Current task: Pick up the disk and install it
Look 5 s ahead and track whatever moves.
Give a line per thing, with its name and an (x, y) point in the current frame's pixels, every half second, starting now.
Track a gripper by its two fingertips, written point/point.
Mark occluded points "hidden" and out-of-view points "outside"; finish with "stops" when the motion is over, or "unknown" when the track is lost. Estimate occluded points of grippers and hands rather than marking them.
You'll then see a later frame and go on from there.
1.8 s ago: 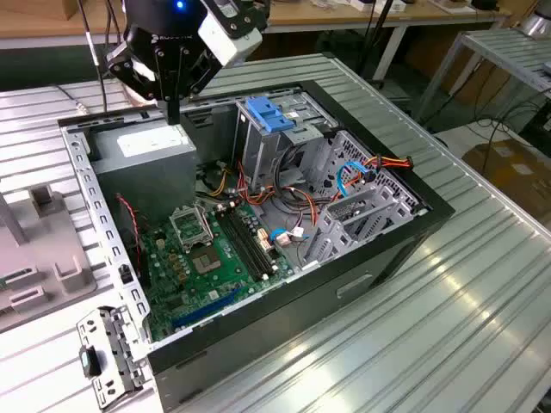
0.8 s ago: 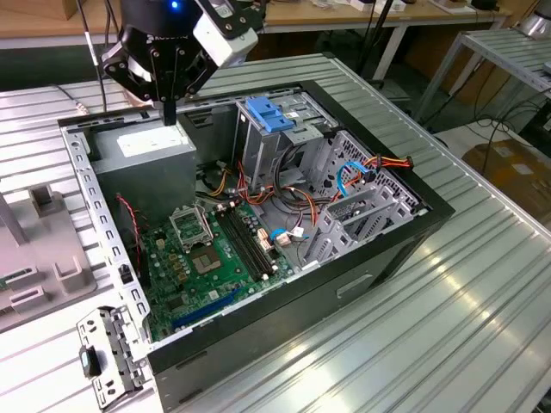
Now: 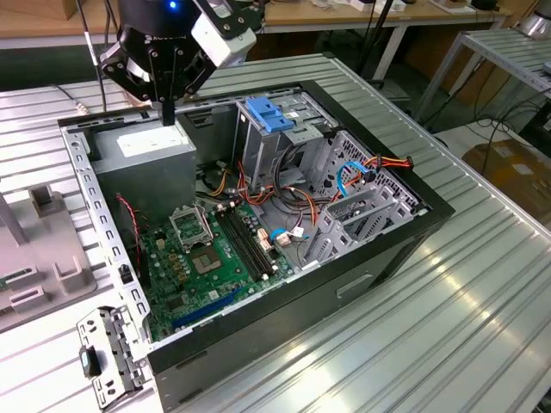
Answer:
gripper: (169, 123)/(169, 124) (168, 124)/(168, 124) (168, 124)/(167, 124) (167, 124)/(166, 124) (165, 124)/(164, 125) (163, 125)/(163, 125) (162, 125)/(162, 125) (161, 125)/(161, 125) stops

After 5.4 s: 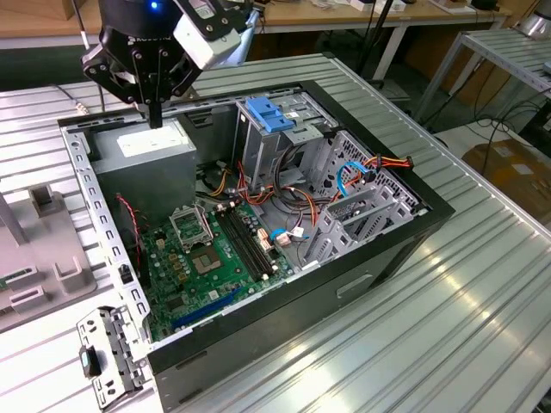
gripper: (157, 126)/(156, 126) (155, 126)/(155, 126) (153, 127)/(153, 127) (151, 127)/(151, 127) (149, 128)/(149, 128) (147, 128)/(147, 128) (145, 128)/(145, 129) (143, 129)/(143, 129) (142, 129)/(141, 129) (139, 130)/(139, 130) (136, 130)/(136, 130)

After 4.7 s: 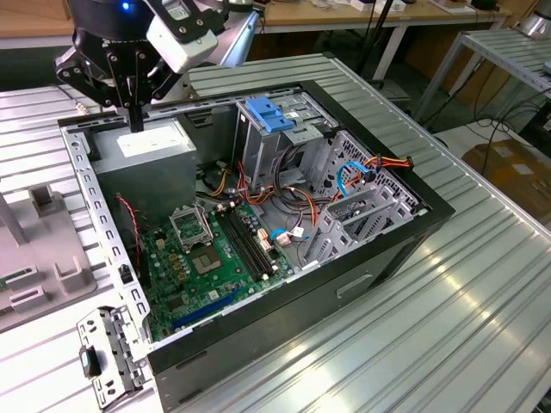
gripper: (138, 130)/(138, 130) (135, 131)/(135, 131) (131, 131)/(131, 132) (128, 132)/(128, 132) (125, 133)/(124, 133) (122, 133)/(121, 134) (119, 134)/(118, 134) (116, 135)/(115, 135) (113, 135)/(112, 135) (110, 136)/(110, 136) (107, 136)/(107, 137)

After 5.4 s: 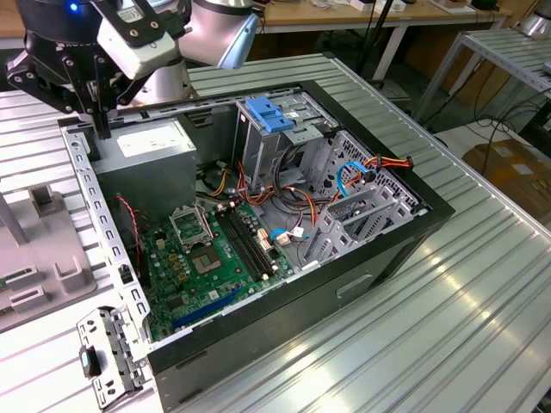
gripper: (105, 137)/(105, 137) (103, 137)/(102, 137) (101, 138)/(100, 138) (98, 138)/(97, 138) (95, 139)/(94, 139) (91, 140)/(90, 140) (88, 141)/(87, 141) (85, 141)/(84, 141) (82, 142)/(81, 142) (79, 142)/(78, 143) (76, 143)/(75, 143)

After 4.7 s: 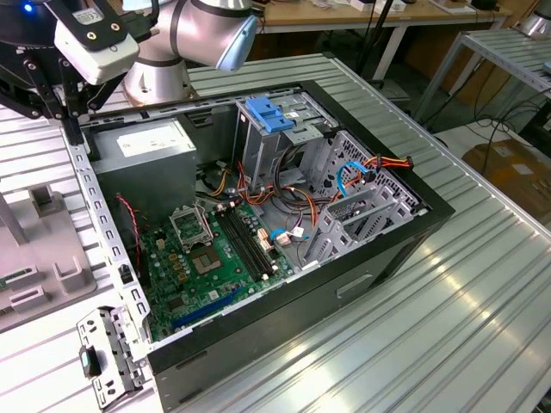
gripper: (78, 143)/(77, 143) (75, 143)/(74, 143) (72, 144)/(71, 144) (69, 144)/(68, 145) (66, 145)/(65, 145) (63, 146)/(62, 146) (60, 146)/(59, 147) (57, 147)/(56, 147) (54, 148)/(53, 148) (49, 149)/(48, 149) (46, 149)/(45, 150)

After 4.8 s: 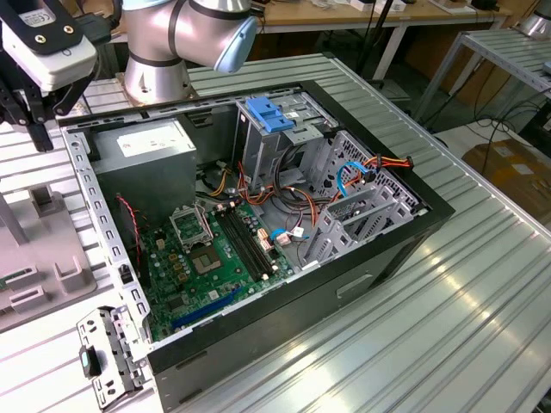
gripper: (47, 149)/(46, 149) (44, 150)/(43, 150) (41, 150)/(40, 150) (38, 151)/(37, 151) (33, 152)/(33, 152) (30, 153)/(30, 153) (27, 153)/(26, 154) (24, 154)/(23, 154) (20, 155)/(19, 155) (16, 156)/(15, 156) (12, 157)/(11, 157)

